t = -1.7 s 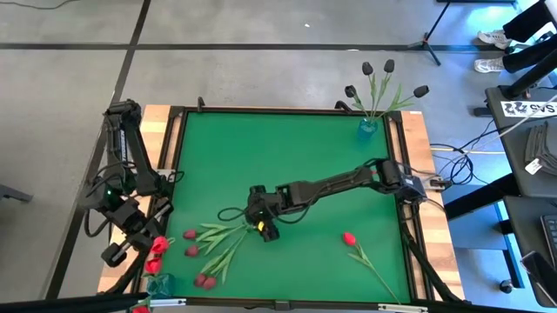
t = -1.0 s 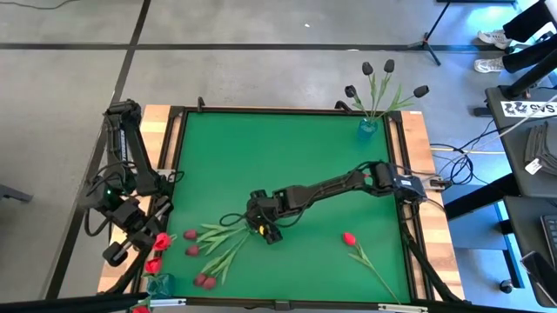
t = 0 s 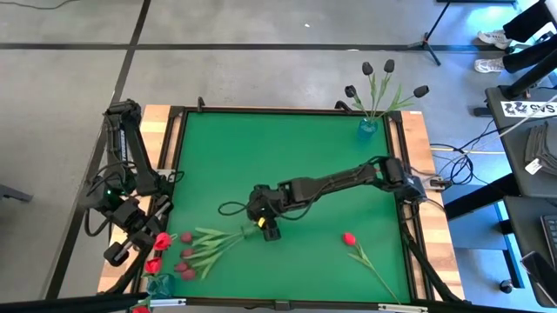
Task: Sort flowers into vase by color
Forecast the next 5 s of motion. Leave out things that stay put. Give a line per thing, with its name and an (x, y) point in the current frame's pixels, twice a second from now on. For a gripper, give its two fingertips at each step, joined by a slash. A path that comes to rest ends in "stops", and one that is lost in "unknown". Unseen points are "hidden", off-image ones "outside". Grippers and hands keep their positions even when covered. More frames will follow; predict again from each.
green glass vase: (262, 221) (263, 222) (264, 223) (263, 218) (259, 220) (268, 209) (279, 188) (275, 169) (282, 153) (289, 159) (286, 168)
bunch of dark red tulips: (211, 250) (211, 249) (211, 248) (211, 247) (206, 242) (217, 200) (229, 154) (226, 139) (243, 112) (242, 120) (233, 140)
bright red tulip: (157, 242) (162, 233) (167, 227) (165, 233) (165, 231) (178, 210) (187, 193) (178, 194) (204, 204) (219, 203) (222, 202)
robot's left gripper: (167, 247)/(167, 247) (171, 244)/(171, 245) (187, 230)/(186, 231) (183, 239)/(183, 240) (179, 238)/(178, 238) (211, 213)/(210, 214) (203, 191)/(202, 192) (194, 191)/(194, 191) (216, 208)/(216, 209) (225, 206)/(225, 207) (224, 201)/(225, 206)
robot's right gripper: (254, 226)/(253, 214) (250, 229)/(249, 221) (256, 239)/(251, 218) (260, 231)/(257, 213) (250, 235)/(251, 217) (251, 210)/(256, 194) (269, 190)/(277, 174) (260, 174)/(270, 158) (271, 149)/(279, 134) (280, 164)/(289, 147) (275, 171)/(283, 153)

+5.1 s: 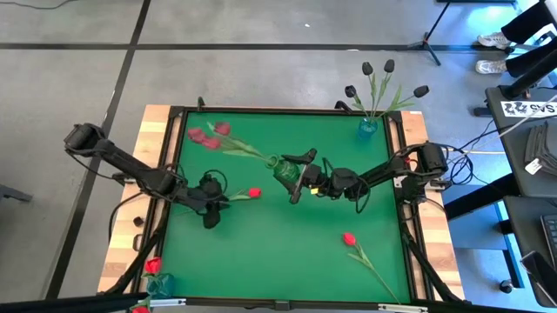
green glass vase: (285, 170) (293, 179) (293, 183) (294, 183) (293, 186) (287, 186) (283, 180) (285, 181) (283, 182) (279, 184) (276, 184)
bunch of dark red tulips: (231, 144) (244, 147) (244, 153) (246, 151) (249, 152) (256, 150) (266, 147) (274, 152) stops
robot's left gripper: (228, 201)/(229, 207) (248, 190)/(249, 197) (269, 184)/(269, 194) (282, 170)/(283, 181) (290, 177)/(290, 188) (289, 176)/(290, 184) (289, 169)/(290, 177) (293, 174)/(295, 184) (287, 171)/(290, 184) (281, 176)/(283, 189) (276, 174)/(279, 187)
robot's right gripper: (274, 173)/(282, 155) (286, 178)/(292, 162) (284, 187)/(287, 170) (283, 188)/(286, 171) (282, 190)/(285, 172) (281, 194)/(285, 177) (302, 194)/(308, 178) (306, 191)/(312, 174) stops

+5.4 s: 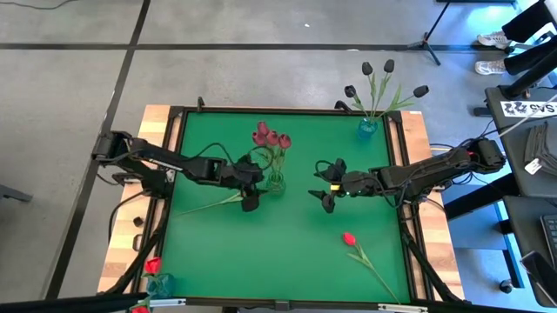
bright red tulip: (222, 202) (222, 202) (222, 202) (217, 209) (205, 209) (178, 206) (144, 213) (116, 223) (122, 244) (128, 258) (129, 265)
robot's left gripper: (266, 178)/(268, 191) (231, 191)/(232, 203) (232, 196)/(234, 204) (236, 198)/(236, 199) (221, 211)/(221, 211) (184, 194)/(184, 194) (122, 192)/(122, 192) (111, 218)/(111, 219) (114, 242)/(113, 242) (127, 257)/(126, 257) (125, 269)/(125, 270)
robot's right gripper: (308, 191)/(314, 175) (309, 192)/(315, 177) (309, 196)/(314, 180) (308, 194)/(314, 179) (308, 189)/(315, 175) (308, 186)/(316, 173) (311, 177)/(322, 170) (312, 171)/(324, 165) (312, 171)/(324, 166) (311, 174)/(322, 170) (311, 174)/(322, 170)

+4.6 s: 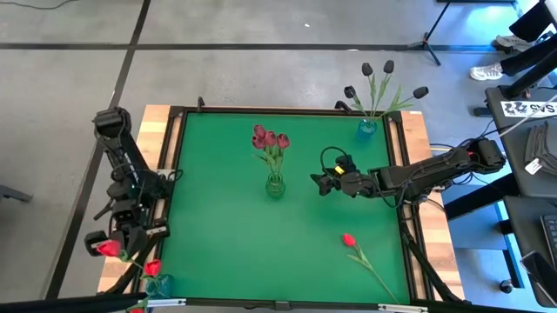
bright red tulip: (129, 260) (129, 267) (129, 274) (131, 279) (135, 282) (136, 282) (135, 279) (137, 274) stops
robot's left gripper: (125, 259)/(124, 260) (127, 272)/(126, 272) (123, 276)/(123, 276) (121, 285)/(121, 286) (132, 284)/(131, 284) (135, 287)/(129, 289) (137, 282)/(125, 287) (153, 271)/(141, 277) (157, 262)/(152, 266) (169, 254)/(169, 254) (178, 247)/(178, 247)
robot's right gripper: (311, 175)/(322, 170) (311, 175)/(322, 171) (310, 176)/(321, 172) (310, 177)/(320, 174) (310, 177)/(320, 175) (310, 177)/(320, 175) (310, 175)/(322, 171) (311, 174)/(323, 169) (306, 183)/(318, 176) (321, 217)/(329, 208) (352, 250)/(360, 243)

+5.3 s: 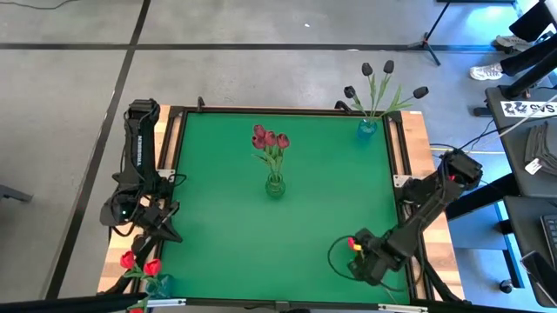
bright red tulip: (367, 263) (361, 261) (311, 238) (272, 225) (256, 220) (251, 217) (246, 214) (236, 214) (187, 216) (147, 206) (121, 220)
robot's left gripper: (181, 242)/(181, 242) (182, 241)/(182, 241) (200, 228)/(198, 231) (213, 223)/(210, 231) (225, 222)/(221, 230) (238, 216)/(233, 227) (246, 214)/(242, 225) (244, 217)/(243, 218) (204, 230)/(203, 230) (152, 215)/(152, 215) (122, 228)/(122, 228)
robot's right gripper: (360, 264)/(371, 257) (357, 255)/(359, 253) (302, 219)/(302, 219) (259, 219)/(259, 218) (245, 215)/(245, 215) (237, 211)/(237, 211) (238, 207)/(238, 207) (237, 210)/(238, 207) (235, 230)/(238, 209) (247, 228)/(253, 210) (249, 221)/(256, 206)

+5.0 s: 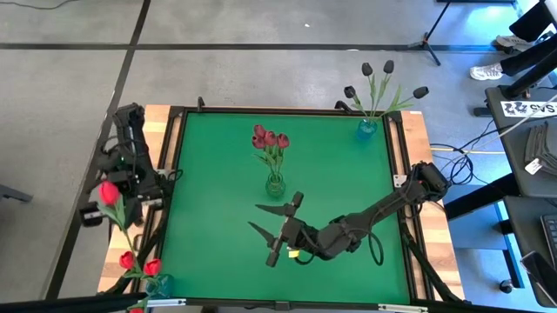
bright red tulip: (138, 272) (138, 277) stops
bright red tulip: (121, 220) (134, 260) (133, 266) (135, 268) (136, 274) (138, 279) (141, 280) stops
robot's left gripper: (122, 228)/(122, 228) (132, 264)/(131, 264) (130, 273)/(130, 273) (138, 269)/(138, 269) (138, 273)/(137, 273) (142, 277)/(137, 279) (146, 277)/(135, 281) (155, 271)/(145, 275) (162, 249)/(152, 254) (173, 239)/(165, 245) (198, 223)/(191, 230)
robot's right gripper: (249, 221)/(256, 206) (248, 210)/(256, 196) (248, 211)/(256, 196) (248, 211)/(256, 196) (248, 211)/(256, 197) (248, 213)/(256, 198) (247, 215)/(254, 201) (246, 215)/(254, 200) (244, 216)/(250, 201) (240, 213)/(245, 198) (244, 222)/(247, 207)

